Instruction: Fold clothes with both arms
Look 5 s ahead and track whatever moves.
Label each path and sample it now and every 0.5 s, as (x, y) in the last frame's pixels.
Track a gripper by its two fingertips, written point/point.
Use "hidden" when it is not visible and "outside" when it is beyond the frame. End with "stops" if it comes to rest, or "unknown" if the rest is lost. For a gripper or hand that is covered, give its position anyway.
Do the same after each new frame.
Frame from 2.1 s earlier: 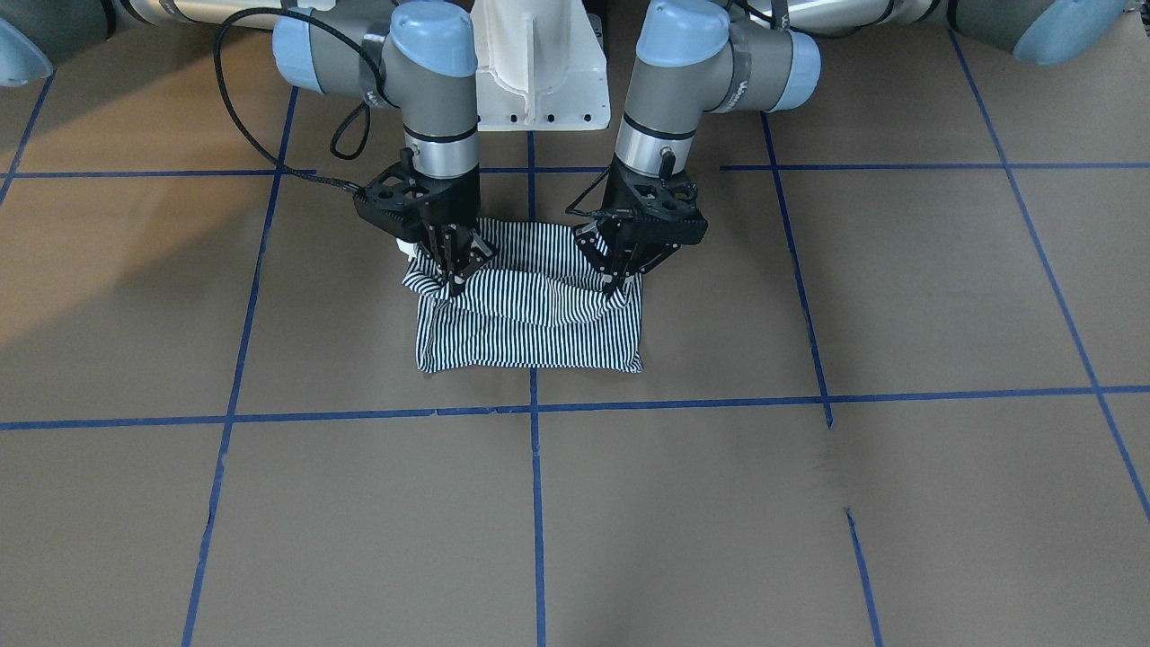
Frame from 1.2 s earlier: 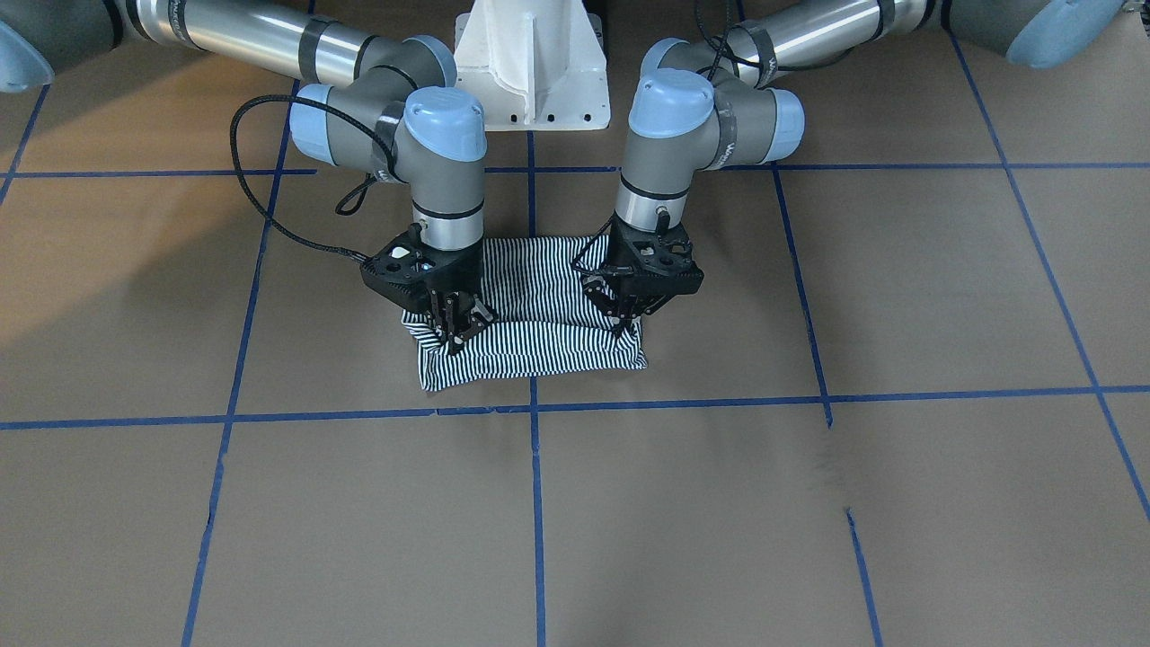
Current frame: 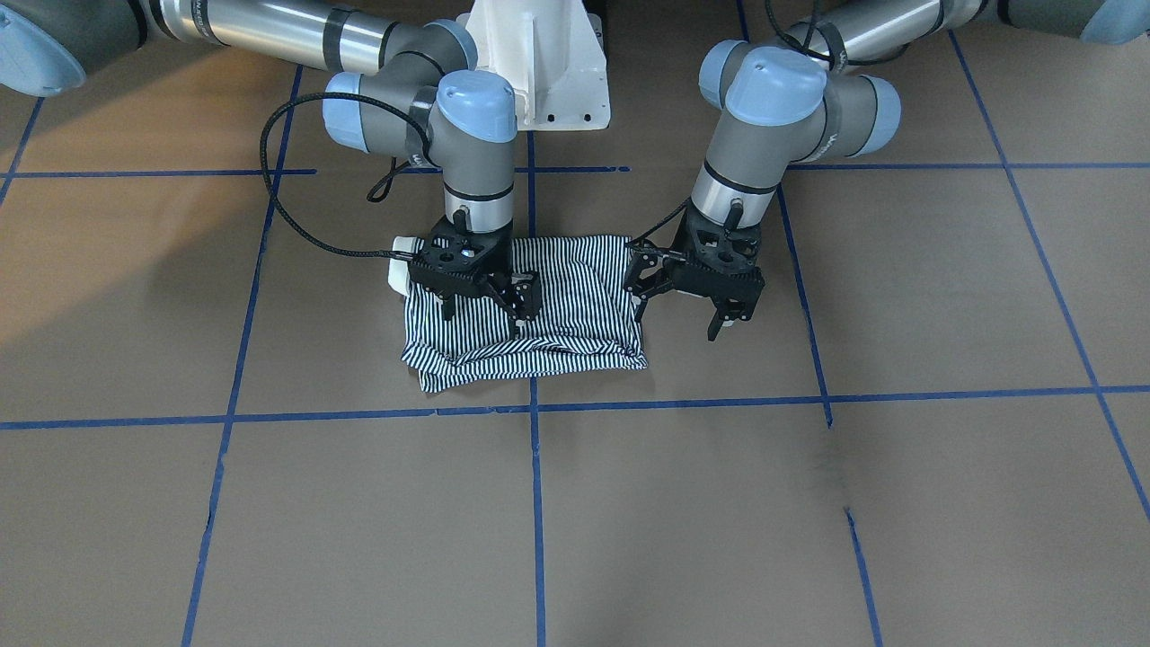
robot's left gripper: (707, 337)/(640, 319) (708, 337)/(641, 320) (706, 336)/(640, 321) (666, 334)/(604, 326) (647, 344)/(586, 340) (679, 378)/(617, 377) (736, 426)/(670, 423) (753, 399)/(685, 384) (793, 309)/(726, 286) (805, 294)/(739, 271) (853, 312)/(788, 296)
robot's right gripper: (512, 336)/(453, 319) (491, 357)/(431, 340) (431, 424)/(367, 403) (409, 443)/(341, 422) (410, 439)/(341, 419) (408, 439)/(340, 419) (403, 438)/(335, 418) (355, 415)/(284, 401) (144, 321)/(60, 320) outside outside

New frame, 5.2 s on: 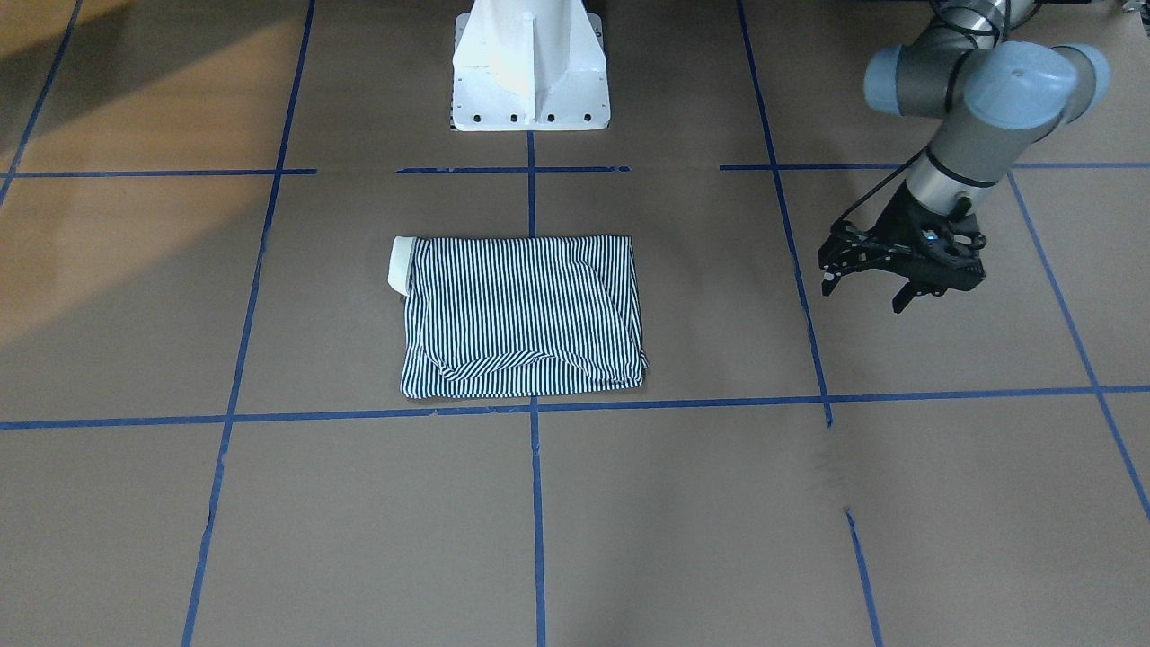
robot's left gripper: (892, 310)/(827, 294) (1111, 274)/(1042, 257) outside/(1139, 238) outside outside outside outside stops

